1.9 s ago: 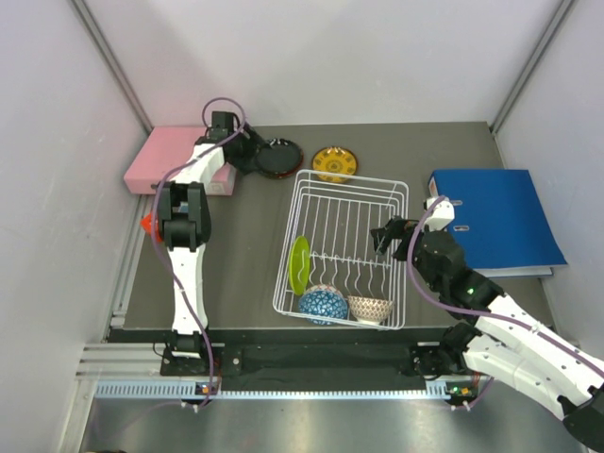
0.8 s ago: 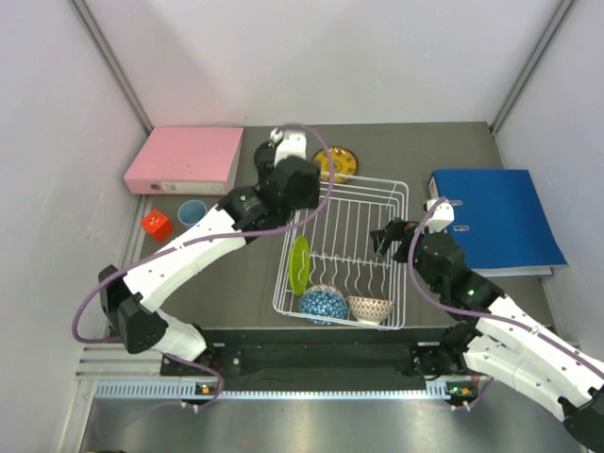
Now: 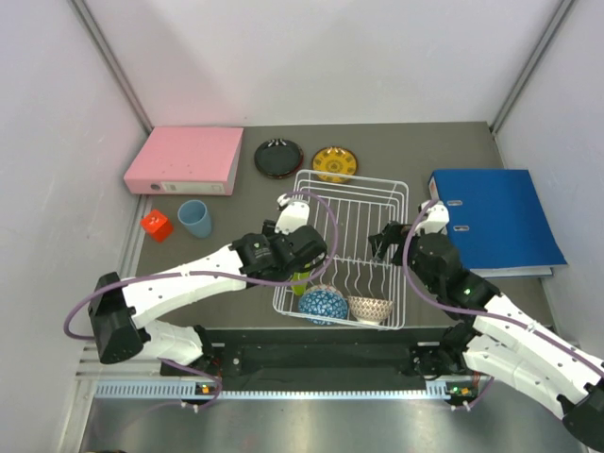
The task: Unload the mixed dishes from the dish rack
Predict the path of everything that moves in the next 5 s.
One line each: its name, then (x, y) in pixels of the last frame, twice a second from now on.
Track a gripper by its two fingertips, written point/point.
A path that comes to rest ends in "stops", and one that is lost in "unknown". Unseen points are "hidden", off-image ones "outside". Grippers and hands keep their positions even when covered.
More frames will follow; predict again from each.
lime green plate: (299, 265) (301, 264) (300, 250) (295, 196) (315, 136) (334, 128) (336, 143) (335, 154) (332, 161) stops
robot's left gripper: (272, 250)/(294, 254) (285, 259)/(286, 259) (283, 249)/(284, 249) (278, 202)/(278, 202) (293, 118)/(294, 118) (321, 130)/(321, 130) (321, 144)/(322, 144) (319, 156)/(320, 155) (313, 164)/(327, 151) (302, 164)/(321, 150) (284, 131)/(308, 117)
robot's right gripper: (372, 236)/(402, 237) (372, 236)/(402, 237) (371, 236)/(402, 237) (375, 235)/(407, 236) (380, 230)/(413, 232) (379, 231)/(411, 233) (377, 232)/(409, 233) (377, 231)/(410, 232) (378, 230)/(411, 232) (376, 231)/(408, 232) (383, 232)/(417, 235)

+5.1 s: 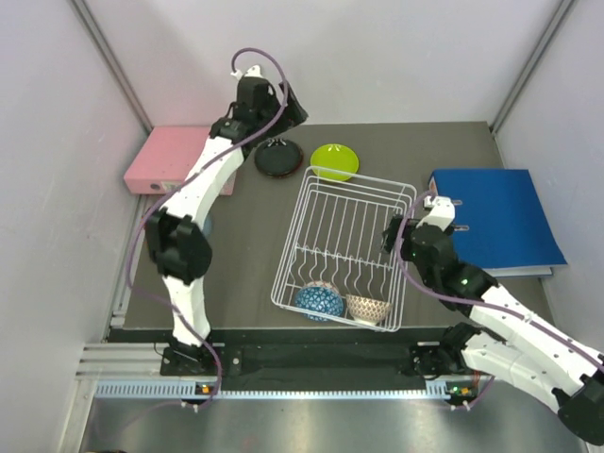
white wire dish rack: (347, 247) (347, 247) (347, 247) (346, 247) (339, 248) (333, 251) (333, 251) (326, 235) stops
blue patterned bowl: (319, 301) (319, 301) (319, 301) (318, 301) (316, 303) (315, 307) (315, 307) (310, 293) stops
brown and white patterned bowl: (368, 310) (368, 310) (368, 310) (367, 309) (366, 306) (363, 308) (363, 308) (358, 291) (356, 286) stops
robot's left gripper: (280, 129)/(307, 116) (275, 187)/(306, 185) (265, 208)/(294, 207) (278, 231)/(292, 231) (285, 236)/(285, 236) (274, 245)/(274, 245) (273, 244)/(273, 244) (268, 238)/(268, 238) (266, 228)/(266, 228) (265, 232)/(271, 231) (254, 213)/(286, 209)
robot's right gripper: (386, 232)/(421, 236) (387, 244)/(421, 250) (384, 245)/(417, 251) (383, 245)/(411, 249) (398, 244)/(398, 244) (390, 241)/(390, 241) (390, 241)/(390, 241) (382, 227)/(382, 227) (378, 217)/(378, 217) (377, 223)/(378, 223) (362, 217)/(395, 219)

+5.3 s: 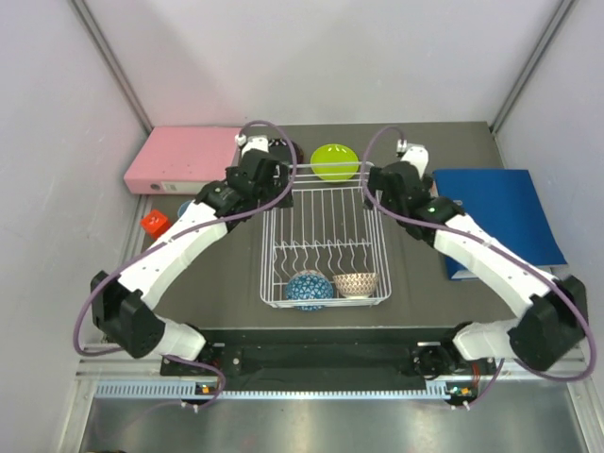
blue patterned bowl: (309, 290) (309, 290) (309, 290) (309, 290) (309, 290) (309, 289) (311, 284) (318, 269) (334, 240) (356, 194) (361, 189)
robot's left gripper: (252, 200)/(286, 197) (282, 229)/(312, 247) (283, 254)/(299, 275) (281, 263)/(295, 282) (291, 271)/(300, 285) (295, 276)/(298, 280) (292, 276)/(294, 279) (298, 257)/(300, 259) (323, 227)/(324, 228) (332, 195)/(333, 195) (343, 192)/(345, 192)
robot's right gripper: (371, 196)/(406, 200) (371, 206)/(404, 205) (368, 216)/(401, 214) (365, 221)/(397, 219) (364, 222)/(396, 219) (364, 223)/(395, 221) (364, 225)/(395, 223) (364, 225)/(395, 223) (369, 202)/(401, 204) (391, 179)/(414, 183) (381, 193)/(406, 195)

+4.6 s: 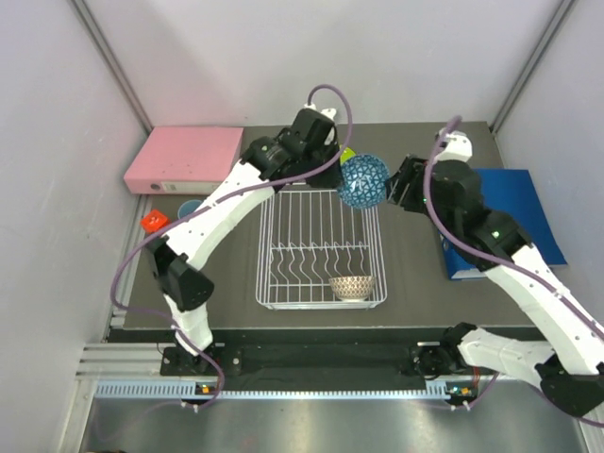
blue patterned bowl: (362, 180) (360, 191) (357, 196) (355, 196) (384, 164) (397, 148) (387, 155) (385, 157) stops
robot's left gripper: (342, 184)/(343, 184) (342, 195)/(344, 195) (336, 200)/(338, 200) (332, 200)/(339, 200) (295, 187)/(329, 181) (266, 196)/(299, 186) (265, 208)/(298, 199) (270, 213)/(302, 205) (275, 215)/(307, 208) (272, 215)/(305, 210) (309, 232)/(337, 245)
robot's right gripper: (387, 182)/(409, 185) (379, 194)/(402, 196) (379, 196)/(381, 196) (377, 196)/(378, 196) (416, 161)/(417, 161) (410, 165)/(411, 166) (401, 156)/(402, 156) (400, 169)/(401, 169) (397, 172)/(407, 177) (404, 154)/(416, 162) (385, 158)/(416, 168)

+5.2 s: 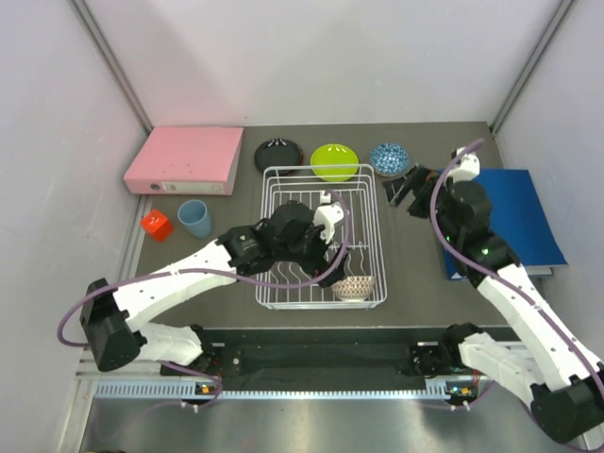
white wire dish rack: (320, 237) (320, 237) (320, 237) (315, 246) (313, 249) (313, 249) (312, 248) (302, 245) (295, 239) stops
brown and white patterned bowl: (352, 288) (352, 288) (352, 288) (355, 294) (356, 296) (357, 295) (354, 292) (349, 283) (344, 268) (351, 268) (356, 250)
robot's left gripper: (324, 251)/(345, 276) (334, 274)/(341, 295) (344, 278)/(346, 290) (352, 292)/(352, 292) (353, 290)/(353, 295) (355, 297)/(355, 297) (353, 297)/(353, 297) (350, 287)/(350, 287) (347, 273)/(347, 273) (353, 270)/(353, 270) (356, 249)/(356, 249)
robot's right gripper: (384, 182)/(413, 189) (375, 196)/(403, 197) (371, 201)/(399, 201) (370, 203)/(397, 203) (370, 204)/(397, 205) (369, 206)/(396, 206) stops

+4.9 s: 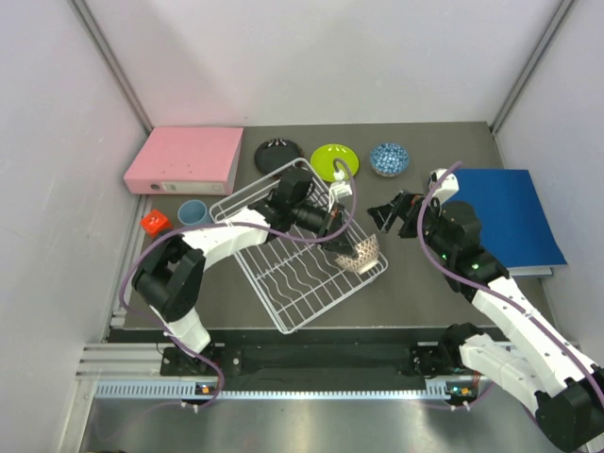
brown and white patterned bowl: (359, 256) (346, 223) (349, 206) (342, 206) (362, 213) (366, 218) (377, 183) (387, 147) (384, 144) (386, 146) (387, 151)
robot's left gripper: (357, 255)/(357, 255) (347, 227)/(347, 227) (353, 235)/(353, 235) (348, 233)/(348, 233) (364, 242)/(364, 242) (364, 246)/(364, 246) (349, 199)/(365, 234) (276, 188)/(311, 196) (272, 201)/(306, 206) (274, 204)/(307, 210) (275, 207)/(308, 212)
robot's right gripper: (369, 209)/(396, 210) (376, 207)/(404, 211) (387, 175)/(420, 183) (373, 195)/(403, 197) (365, 201)/(391, 200) (375, 213)/(377, 213) (380, 206)/(382, 206) (399, 146)/(401, 148) (400, 149)/(402, 150) (401, 150)/(402, 152) (402, 155)/(404, 156)

